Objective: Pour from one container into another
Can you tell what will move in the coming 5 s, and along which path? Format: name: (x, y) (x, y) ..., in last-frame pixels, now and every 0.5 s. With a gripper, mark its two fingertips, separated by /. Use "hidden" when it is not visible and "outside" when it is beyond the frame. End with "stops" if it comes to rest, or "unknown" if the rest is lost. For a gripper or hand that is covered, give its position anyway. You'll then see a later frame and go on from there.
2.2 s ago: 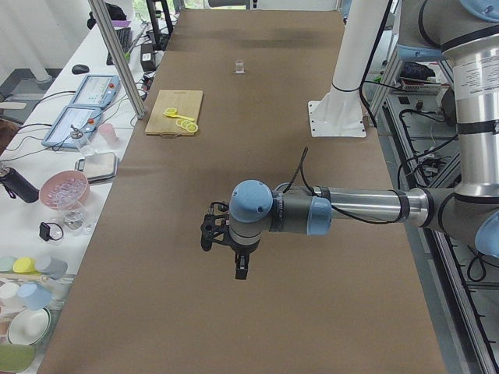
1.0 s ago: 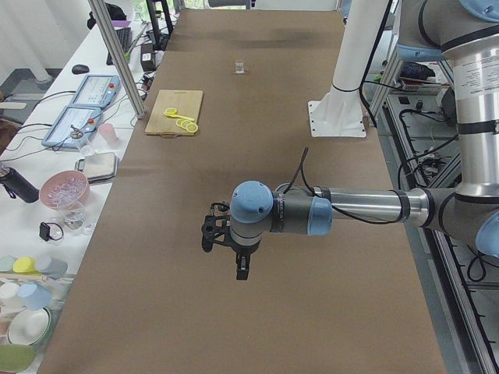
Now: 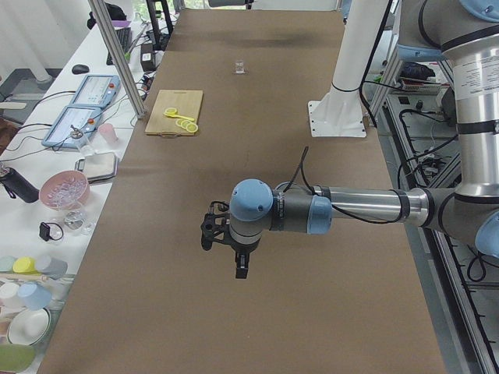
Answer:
robot's left gripper: (240, 271)/(242, 242) (241, 269)/(243, 240) (241, 269)/(243, 239) (242, 269)/(243, 239) (241, 266)/(243, 237) (243, 259)/(245, 229) (263, 260)/(262, 231) (268, 261)/(261, 232) (272, 261)/(263, 232) (270, 243)/(258, 217) (256, 207)/(245, 185)
robot's right gripper: (250, 11)/(247, 6) (249, 15)/(244, 10) (249, 20)/(243, 16) (249, 20)/(239, 16) (252, 27)/(240, 24) (257, 32)/(245, 30) (259, 39)/(246, 39) (252, 50)/(239, 48) (247, 58)/(234, 56) (246, 63)/(233, 61) (248, 66)/(234, 65)

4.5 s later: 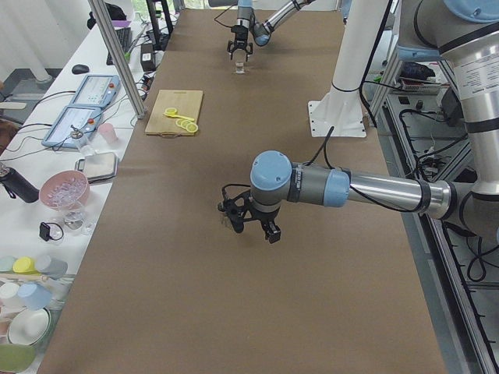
robot's left gripper: (269, 241)/(257, 215) (255, 206)/(245, 184) (251, 200)/(246, 179) (243, 206)/(238, 184) (246, 214)/(244, 192) (241, 213)/(242, 193) (236, 205)/(238, 186) (236, 215)/(237, 194) (233, 218)/(233, 197) (235, 213)/(235, 193) (234, 219)/(234, 199)
robot's right gripper: (246, 63)/(233, 62) (248, 66)/(234, 65) (248, 68)/(234, 67) (247, 70)/(233, 69) (245, 71)/(234, 70) stops

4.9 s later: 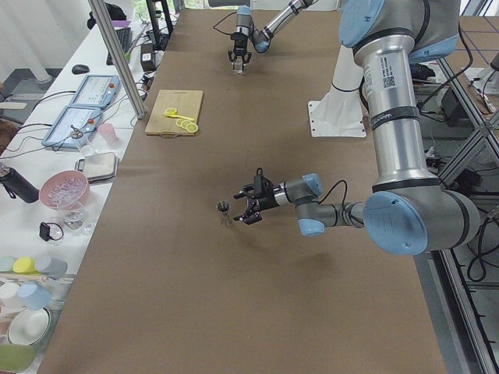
small clear glass cup: (239, 67) (236, 63) (232, 60) (230, 57) (229, 55) (229, 53) (230, 51) (231, 50) (231, 51) (232, 53) (234, 55)
metal jigger: (224, 213) (224, 213) (224, 213) (224, 213) (224, 213) (222, 213) (220, 212) (216, 207) (202, 179) (198, 148) (203, 114)
robot's left gripper: (234, 218)/(234, 198) (229, 222)/(229, 203) (227, 223)/(227, 204) (226, 223)/(226, 205) (224, 223)/(224, 208) (220, 223)/(220, 210) (219, 222)/(219, 212) (212, 216)/(212, 211) (200, 191)/(201, 187) (187, 150)/(189, 147) (197, 118)/(200, 116)
robot's right gripper: (243, 72)/(235, 71) (241, 70)/(234, 69) (237, 67)/(229, 66) (234, 63)/(226, 62) (233, 61)/(225, 60) (234, 61)/(226, 60) (234, 59)/(226, 58) (235, 58)/(227, 57) (236, 59)/(227, 57) (236, 60)/(228, 59) (238, 62)/(229, 61)

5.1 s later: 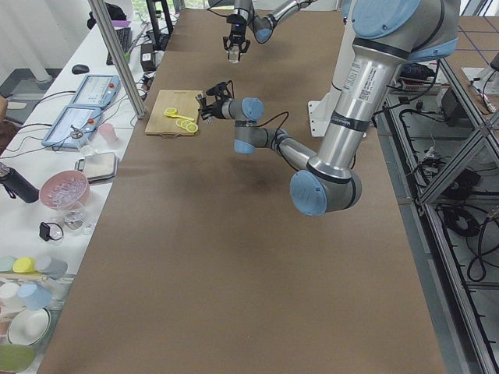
small clear glass cup: (234, 55) (235, 57) (236, 57) (236, 58) (236, 58) (236, 57) (236, 54) (242, 52) (251, 51) stops
metal jigger: (204, 108) (218, 98) (224, 94) (229, 90) (234, 86) (243, 81) (253, 80) stops
robot's left gripper: (200, 113)/(203, 111) (214, 102)/(218, 100) (224, 101)/(227, 99) (229, 96)/(233, 94) (231, 88)/(235, 87) (242, 81)/(246, 80) (253, 81)/(256, 80) (252, 81)/(256, 80) stops
robot's right gripper: (238, 63)/(230, 61) (240, 64)/(231, 63) (240, 65)/(232, 63) (240, 64)/(232, 63) (241, 66)/(232, 65) (240, 64)/(232, 63) (239, 61)/(231, 60) (245, 62)/(237, 60) (255, 59)/(246, 57) (259, 60)/(250, 58) (259, 62)/(250, 60)

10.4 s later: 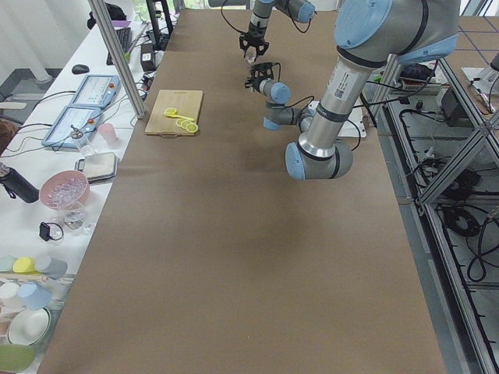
small clear glass cup: (250, 56) (254, 50) (256, 44) (253, 42) (249, 41) (239, 42) (233, 39) (239, 36) (244, 35) stops
metal jigger: (252, 79) (252, 79) (251, 79) (245, 77) (238, 79) (227, 93) (213, 113) (202, 124) (196, 134) (193, 149) (190, 161)
robot's left gripper: (249, 80)/(253, 79) (249, 80)/(253, 79) (248, 80)/(252, 80) (246, 79)/(250, 78) (235, 79)/(239, 79) (222, 92)/(226, 91) (208, 114)/(212, 113) (197, 126)/(201, 125) (187, 131)/(191, 129) (178, 149)/(181, 146) (186, 166)/(188, 162)
robot's right gripper: (255, 62)/(246, 59) (257, 56)/(248, 54) (261, 51)/(252, 49) (259, 51)/(249, 49) (253, 50)/(244, 48) (243, 51)/(234, 49) (237, 47)/(229, 46) (243, 43)/(235, 42) (250, 41)/(242, 40) (249, 39)/(242, 38) (249, 45)/(242, 42)

